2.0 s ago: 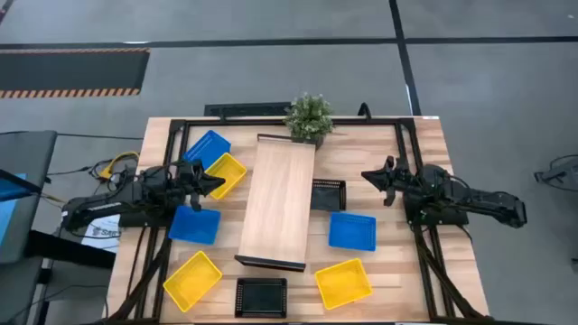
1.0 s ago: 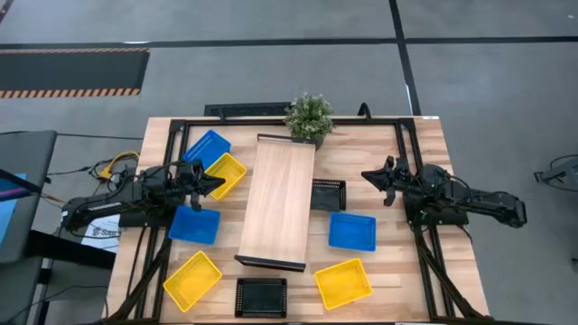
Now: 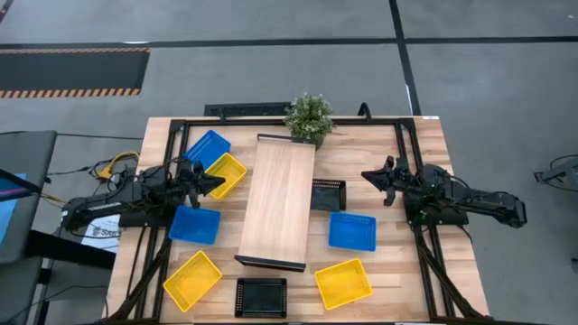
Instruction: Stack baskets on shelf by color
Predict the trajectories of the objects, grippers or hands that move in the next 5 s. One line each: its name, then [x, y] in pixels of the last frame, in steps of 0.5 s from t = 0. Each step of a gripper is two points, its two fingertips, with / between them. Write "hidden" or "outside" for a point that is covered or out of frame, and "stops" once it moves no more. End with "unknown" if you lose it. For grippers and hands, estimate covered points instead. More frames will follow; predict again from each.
blue plastic basket: [207, 152] [207, 152] [207, 152] [207, 152] [207, 152] [207, 152] [207, 152] [207, 152] [209, 151] [216, 141] [224, 123]
yellow plastic basket: [221, 176] [221, 176] [221, 176] [221, 176] [221, 176] [221, 176] [221, 176] [221, 176] [224, 178] [233, 184] [233, 184]
robot's left gripper: [226, 181]/[226, 181] [224, 171]/[224, 171] [218, 159]/[218, 159] [212, 134]/[209, 136] [212, 125]/[223, 126] [216, 130]/[226, 132] [198, 130]/[208, 134] [199, 139]/[209, 144] [202, 141]/[205, 143] [205, 134]/[205, 134] [217, 103]/[217, 103]

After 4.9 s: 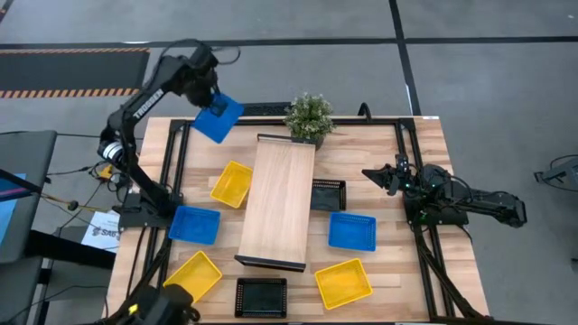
blue plastic basket: [218, 117] [250, 144] [265, 162] [274, 161] [274, 163] [274, 163] [274, 163] [277, 163] [281, 162] [283, 162] [283, 158]
robot's left gripper: [208, 106]/[208, 106] [250, 123]/[250, 123] [269, 145]/[269, 145] [279, 146]/[279, 146] [288, 138]/[287, 145] [259, 130]/[260, 131] [233, 153]/[233, 153] [247, 165]/[247, 165] [256, 153]/[256, 153] [281, 179]/[281, 179] [282, 175]/[282, 175]

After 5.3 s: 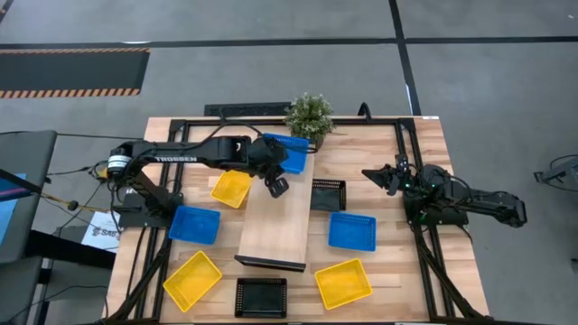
blue plastic basket: [194, 225] [194, 225] [194, 225] [194, 225] [194, 225] [194, 225] [194, 225] [195, 224] [197, 224] [199, 223] [230, 164]
robot's left gripper: [284, 171]/[284, 171] [291, 162]/[291, 162] [232, 175]/[235, 180] [199, 198]/[210, 205] [204, 220]/[215, 227] [202, 227]/[205, 240] [195, 233]/[197, 246] [193, 234]/[194, 242] [198, 242]/[198, 242] [203, 237]/[203, 237] [234, 175]/[234, 175]

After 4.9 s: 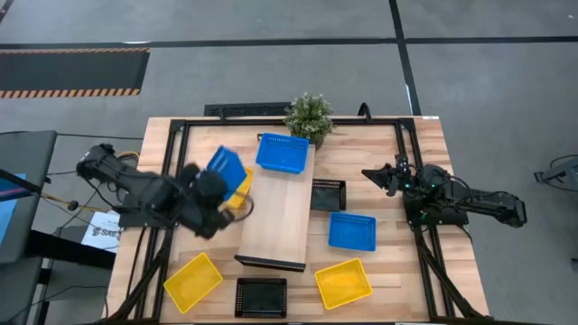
blue plastic basket: [222, 174] [261, 122] [277, 125] [286, 138] [286, 143] [284, 145] [285, 146] [284, 149] stops
robot's left gripper: [227, 189]/[227, 189] [262, 142]/[262, 142] [272, 143]/[272, 143] [280, 150]/[280, 150] [279, 158]/[279, 158] [275, 161]/[275, 161] [278, 161]/[278, 161] [279, 159]/[278, 162] [278, 146]/[277, 151] [247, 150]/[249, 154] [229, 185]/[232, 194]

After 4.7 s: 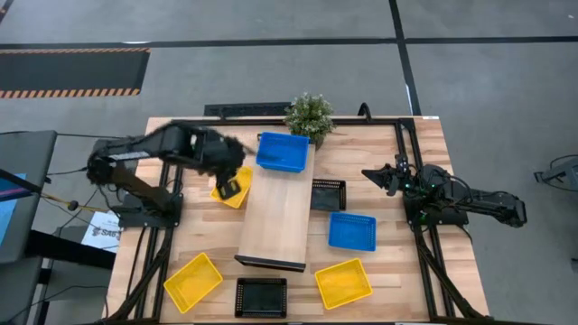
yellow plastic basket: [233, 184] [233, 184] [233, 184] [234, 183] [236, 181] [238, 179] [246, 185] [260, 190] [275, 189] [280, 188] [280, 188]
robot's left gripper: [233, 165]/[235, 171] [234, 192]/[235, 201] [227, 199]/[227, 207] [227, 204]/[227, 206] [231, 201]/[231, 201] [234, 178]/[234, 178] [261, 182]/[261, 182] [283, 189]/[284, 189] [293, 183]/[298, 184] [276, 189]/[283, 194] [217, 216]/[224, 226]

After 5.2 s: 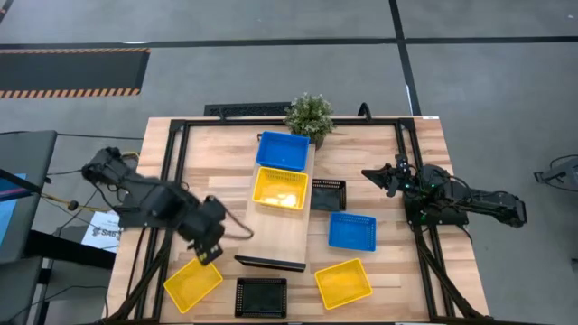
yellow plastic basket: [193, 283] [193, 283] [193, 283] [193, 283] [192, 281] [201, 284] [219, 249] [229, 166] [253, 136] [279, 146] [276, 171]
robot's left gripper: [206, 235]/[212, 246] [194, 258]/[199, 268] [187, 261]/[193, 271] [188, 260]/[193, 270] [187, 266]/[188, 268] [195, 272]/[195, 272] [208, 276]/[208, 276] [220, 159]/[220, 159] [241, 122]/[241, 122] [274, 129]/[274, 129] [277, 159]/[277, 159]

